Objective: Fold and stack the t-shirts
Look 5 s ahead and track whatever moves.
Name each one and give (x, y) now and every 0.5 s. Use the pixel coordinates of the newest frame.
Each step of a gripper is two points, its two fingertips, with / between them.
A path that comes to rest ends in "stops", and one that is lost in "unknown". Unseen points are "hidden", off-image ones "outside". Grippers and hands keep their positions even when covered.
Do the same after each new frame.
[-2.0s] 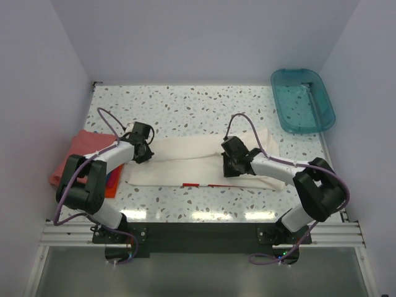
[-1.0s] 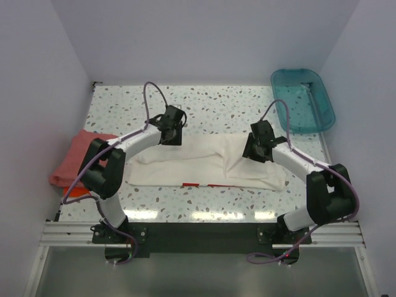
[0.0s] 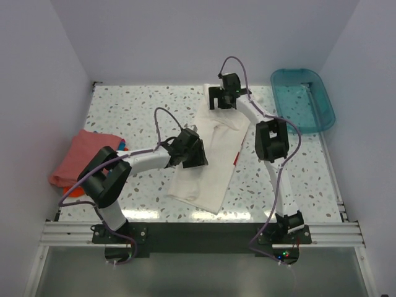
robot's left gripper: (197, 165)/(207, 163) (184, 169)/(189, 170) (189, 181)/(191, 181) (191, 186)/(199, 187) (180, 193)/(187, 195) (183, 201)/(191, 204) (185, 203)/(194, 207) (188, 207)/(189, 207) (185, 208)/(185, 208) (184, 206)/(192, 209) (187, 208)/(191, 210)
robot's right gripper: (211, 107)/(228, 106) (227, 101)/(244, 101) (222, 115)/(235, 114) (214, 110)/(231, 106) (236, 124)/(252, 124) (236, 194)/(246, 193) (232, 210)/(243, 209) (233, 216)/(243, 215) (237, 218)/(239, 218) stops

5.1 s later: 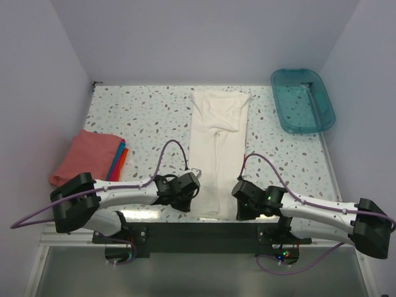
white t-shirt with red Coca-Cola print: (218, 155) (215, 157) (215, 145) (216, 135) (217, 130) (217, 130) (217, 130) (217, 130) (217, 130) (216, 134) (214, 140)
robot's left gripper: (188, 209)/(189, 209) (182, 212)/(182, 212) (186, 177)/(186, 177) (189, 144)/(189, 144) (190, 128)/(195, 126) (199, 132)/(199, 132) (208, 140)/(208, 140) (195, 125)/(197, 124) (191, 124)/(195, 123) (201, 120)/(204, 120) (189, 152)/(189, 152)
robot's right gripper: (237, 218)/(238, 218) (239, 218)/(239, 218) (231, 179)/(231, 179) (238, 145)/(238, 145) (241, 133)/(244, 134) (227, 130)/(230, 130) (223, 141)/(223, 141) (225, 125)/(227, 125) (226, 125)/(231, 125) (216, 126)/(222, 126) (211, 144)/(217, 144)

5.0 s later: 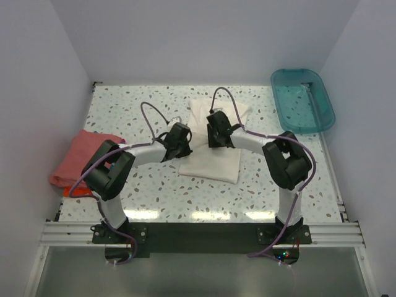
white t-shirt with red Coca-Cola print: (214, 140) (209, 159) (209, 160) (209, 158) (211, 151) stops
robot's left gripper: (189, 152)/(189, 152) (179, 171)/(180, 171) (188, 147)/(191, 147) (187, 155)/(190, 154) (177, 148)/(186, 146) (176, 179)/(187, 177) (175, 189)/(183, 187) (177, 190)/(183, 188) (181, 189)/(184, 188) (180, 191)/(180, 191) (179, 184)/(179, 184)
robot's right gripper: (211, 144)/(217, 144) (206, 154)/(218, 152) (233, 132)/(242, 133) (235, 133)/(240, 134) (222, 121)/(238, 122) (235, 150)/(248, 154) (236, 188)/(246, 193) (235, 191)/(242, 196) (235, 190)/(238, 192) (237, 194)/(237, 194) (240, 184)/(240, 184)

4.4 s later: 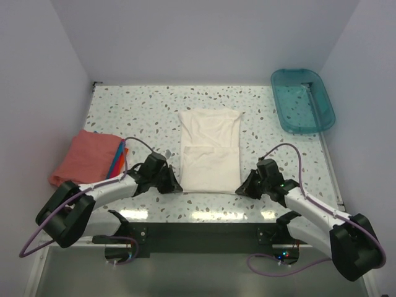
white t-shirt with red Coca-Cola print: (211, 151) (210, 149) (210, 146) (211, 139) (211, 136) (212, 135) (212, 135) (212, 136) (207, 133) (161, 114) (114, 117)
robot's left gripper: (182, 190)/(182, 190) (178, 191)/(178, 191) (178, 153)/(178, 153) (181, 120)/(181, 120) (177, 109)/(186, 104) (170, 120)/(183, 114) (178, 135)/(191, 131) (186, 135)/(195, 133) (189, 127)/(189, 126) (140, 108)/(140, 108) (95, 104)/(95, 104)
robot's right gripper: (237, 192)/(237, 192) (240, 190)/(240, 190) (238, 166)/(238, 166) (241, 131)/(241, 131) (235, 108)/(247, 114) (230, 124)/(245, 128) (229, 132)/(245, 135) (228, 129)/(243, 132) (232, 118)/(248, 121) (227, 113)/(244, 116) (220, 117)/(237, 119)

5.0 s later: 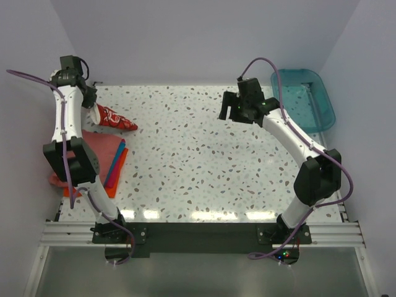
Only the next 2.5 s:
white t-shirt with red Coca-Cola print: (111, 118) (102, 115) (93, 112) (94, 145) (86, 159) (85, 159)
robot's left gripper: (94, 104)/(94, 104) (88, 98)/(88, 97) (76, 90)/(76, 90) (67, 163)/(77, 140) (82, 139)/(96, 120) (176, 134)/(197, 132)
robot's right gripper: (220, 117)/(237, 119) (219, 118)/(236, 121) (219, 119)/(236, 121) (216, 127)/(234, 128) (215, 131)/(233, 131) (220, 130)/(239, 130)

